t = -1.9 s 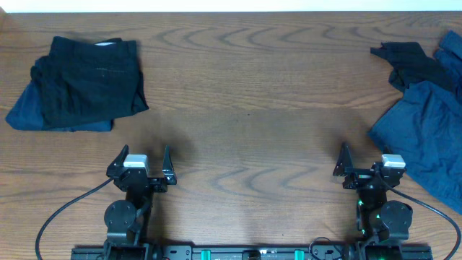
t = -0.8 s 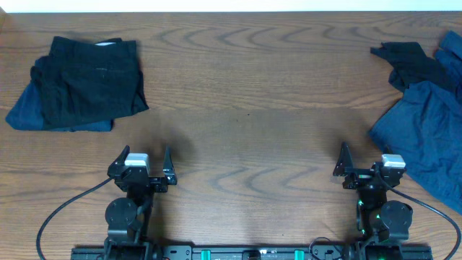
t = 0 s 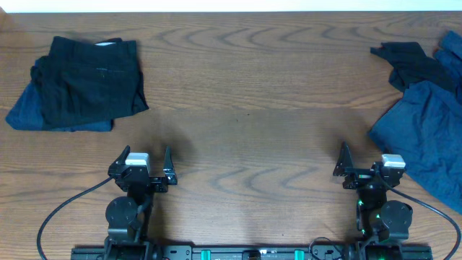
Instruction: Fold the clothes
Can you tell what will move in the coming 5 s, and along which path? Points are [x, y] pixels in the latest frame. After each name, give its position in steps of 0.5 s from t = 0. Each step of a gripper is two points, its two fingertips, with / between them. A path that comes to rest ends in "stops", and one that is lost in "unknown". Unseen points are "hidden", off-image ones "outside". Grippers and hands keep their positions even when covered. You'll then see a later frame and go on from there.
blue shorts: [442, 130] [442, 130] [442, 130] [442, 130] [442, 130] [442, 130] [442, 130] [430, 125] [397, 120] [359, 117] [345, 116]
black garment: [432, 97] [432, 97] [432, 97] [432, 97] [432, 97] [432, 97] [432, 97] [430, 96] [410, 105] [379, 123] [367, 130]
robot's left gripper: [130, 147]/[168, 148] [133, 152]/[169, 152] [127, 145]/[166, 143] [133, 150]/[171, 148] [134, 149]/[171, 147] [134, 149]/[171, 147] [134, 149]/[171, 147] [134, 149]/[171, 147] [134, 149]/[171, 147] [134, 149]/[171, 147] [150, 145]/[185, 146]
robot's right gripper: [345, 143]/[383, 145] [343, 143]/[380, 146] [347, 124]/[386, 129] [359, 114]/[398, 121] [370, 139]/[406, 148] [372, 141]/[404, 148] [383, 146]/[383, 146] [385, 89]/[385, 89] [293, 88]/[293, 88] [233, 80]/[243, 77] [312, 72]/[350, 74]

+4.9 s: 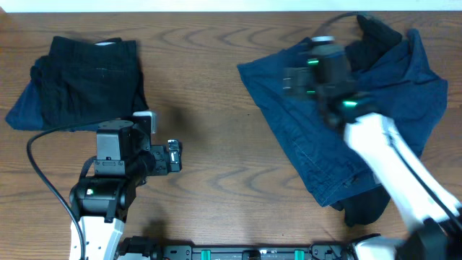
blue shorts: [345, 116] [345, 116] [345, 116] [345, 116] [345, 116] [345, 116] [344, 98] [328, 88] [295, 97] [279, 103] [271, 107]
black garment: [367, 130] [367, 130] [367, 130] [367, 130] [367, 130] [367, 130] [367, 130] [367, 130] [367, 130] [367, 130] [387, 134]
robot's left gripper: [144, 147]/[180, 146] [180, 146]/[211, 147] [232, 168]/[261, 162] [281, 176]/[309, 173] [301, 181]/[324, 174] [313, 184]/[331, 176] [323, 159]/[324, 159] [251, 55]/[252, 55] [203, 116]/[203, 116] [174, 128]/[175, 127] [172, 128]/[173, 127]
robot's right gripper: [285, 73]/[321, 71] [374, 96]/[412, 111] [381, 101]/[418, 118] [380, 102]/[417, 119] [380, 104]/[417, 120] [380, 104]/[416, 120] [379, 105]/[416, 122] [378, 109]/[415, 125] [375, 119]/[394, 125] [367, 127]/[367, 127] [389, 132]/[389, 132]

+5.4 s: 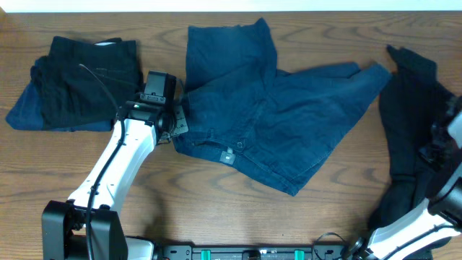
blue shorts: [268, 108] [263, 108] [263, 108] [263, 108] [256, 104] [241, 101] [236, 101] stops
black garment: [417, 141] [422, 144] [422, 144] [422, 144] [422, 144] [422, 144] [422, 146] [426, 150] [435, 172] [437, 179] [437, 181]
robot's left gripper: [171, 126]/[173, 125] [165, 99]/[167, 98] [176, 105]/[178, 104] [216, 132]/[218, 131] [217, 140]/[219, 140] [164, 119]/[166, 118] [208, 132]/[210, 131] [230, 156]/[232, 156] [234, 160]/[238, 160] [221, 170]/[230, 169] [215, 175]/[228, 174]
robot's right gripper: [443, 175]/[443, 175] [432, 109]/[432, 109] [403, 137]/[404, 137] [404, 139]/[405, 139] [403, 138]/[406, 140] [402, 138]/[405, 139] [397, 139]/[399, 139] [409, 129]/[411, 130] [452, 114]/[461, 122] [358, 92]/[379, 96] [323, 100]/[346, 99]

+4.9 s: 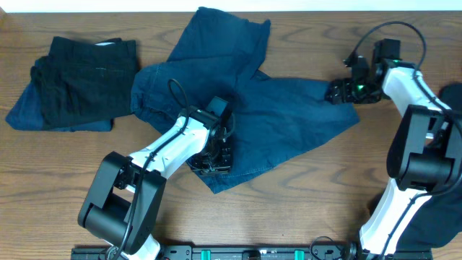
blue shorts: [236, 101] [248, 105] [284, 118] [295, 121] [295, 121] [296, 121] [298, 120] [296, 123] [275, 132] [243, 140] [238, 140]
robot's left gripper: [217, 175]/[227, 174] [213, 176]/[225, 175] [190, 173]/[203, 171] [203, 150]/[218, 147] [218, 135]/[231, 131] [230, 141]/[243, 137] [237, 143]/[250, 139] [250, 138]/[251, 137] [201, 156]/[202, 156] [175, 144]/[176, 144] [172, 143]/[172, 143]
robot's right gripper: [329, 97]/[353, 97] [335, 110]/[335, 110] [384, 148]/[388, 149] [392, 122]/[403, 127] [393, 119]/[407, 126] [392, 123]/[406, 130] [391, 126]/[405, 133] [391, 127]/[405, 134] [386, 118]/[402, 125] [335, 87]/[353, 90] [309, 93]/[323, 97]

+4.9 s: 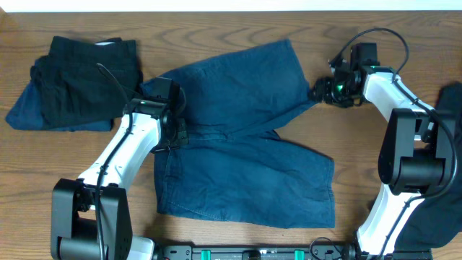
blue shorts: [238, 140] [237, 141] [242, 140] [226, 139] [222, 140] [222, 140] [222, 140] [222, 140] [221, 141] [219, 144] [219, 144]
robot's left gripper: [172, 143]/[172, 143] [172, 140]/[173, 140] [185, 126]/[186, 125] [161, 126]/[161, 126] [156, 129]/[157, 129] [156, 130]/[157, 130] [156, 130]/[157, 130] [156, 130]/[157, 130] [156, 131]/[157, 130] [150, 136]/[151, 136] [149, 136]/[150, 136]
robot's right gripper: [311, 96]/[326, 100] [311, 100]/[311, 100] [363, 95]/[363, 95] [346, 106]/[350, 107] [311, 109]/[320, 112] [309, 107]/[318, 109] [304, 110]/[311, 112] [298, 109]/[305, 110] [303, 111]/[303, 111] [337, 110]/[337, 110] [319, 111]/[322, 112]

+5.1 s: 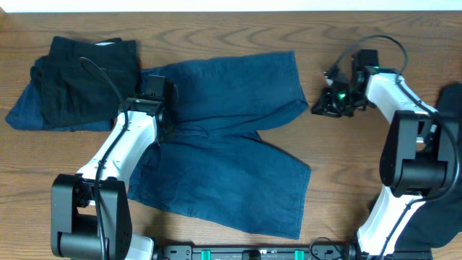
blue shorts: [219, 144] [219, 144] [219, 144] [239, 143] [263, 134] [264, 133] [265, 128] [266, 123] [270, 114] stops
robot's left gripper: [149, 136]/[150, 136] [149, 136]/[150, 136] [144, 138]/[153, 135] [137, 140]/[160, 133] [138, 141]/[162, 135] [147, 138]/[172, 133] [148, 153]/[173, 148] [152, 151]/[177, 146] [152, 149]/[179, 144] [162, 165]/[188, 158] [180, 179]/[198, 164]
robot's right gripper: [313, 111]/[314, 111] [300, 91]/[300, 91] [294, 106]/[294, 106] [322, 100]/[322, 100] [347, 74]/[347, 74] [348, 103]/[349, 103] [317, 151]/[317, 151] [312, 159]/[312, 159] [316, 126]/[318, 126] [320, 108]/[335, 110] [327, 104]/[344, 105]

